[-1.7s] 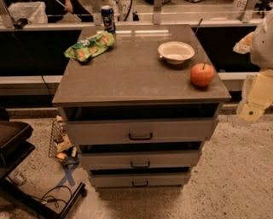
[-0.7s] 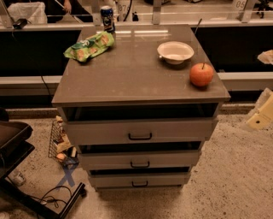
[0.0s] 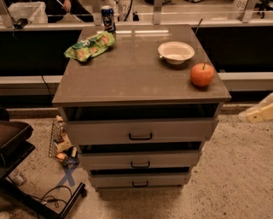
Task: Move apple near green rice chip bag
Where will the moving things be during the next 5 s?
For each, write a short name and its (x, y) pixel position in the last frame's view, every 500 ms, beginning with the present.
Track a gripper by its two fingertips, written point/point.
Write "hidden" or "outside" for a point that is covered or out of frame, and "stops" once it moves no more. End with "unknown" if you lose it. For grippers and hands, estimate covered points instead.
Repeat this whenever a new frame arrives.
robot gripper with yellow fingers: (240, 116)/(271, 59) (238, 105)/(271, 55) (236, 93)/(271, 50) (221, 85)/(267, 48) (211, 85)/(254, 51) (204, 86)/(244, 55) (199, 87)/(235, 59) (193, 86)/(225, 61) (189, 86)/(215, 65) (189, 82)/(206, 67) (188, 81)/(202, 68)

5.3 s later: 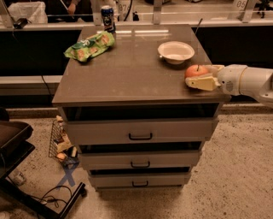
red apple: (197, 76) (186, 62) (168, 42) (150, 33) (139, 31) (132, 34) (121, 40) (118, 46) (116, 47) stops
robot gripper with yellow fingers: (187, 81)/(200, 68) (176, 68)/(190, 53) (158, 49)/(172, 32) (139, 38)/(152, 24) (129, 36)/(141, 23) (122, 39)/(133, 26) (112, 44)/(122, 32) (109, 49)/(119, 38) (107, 51)/(117, 40) stops

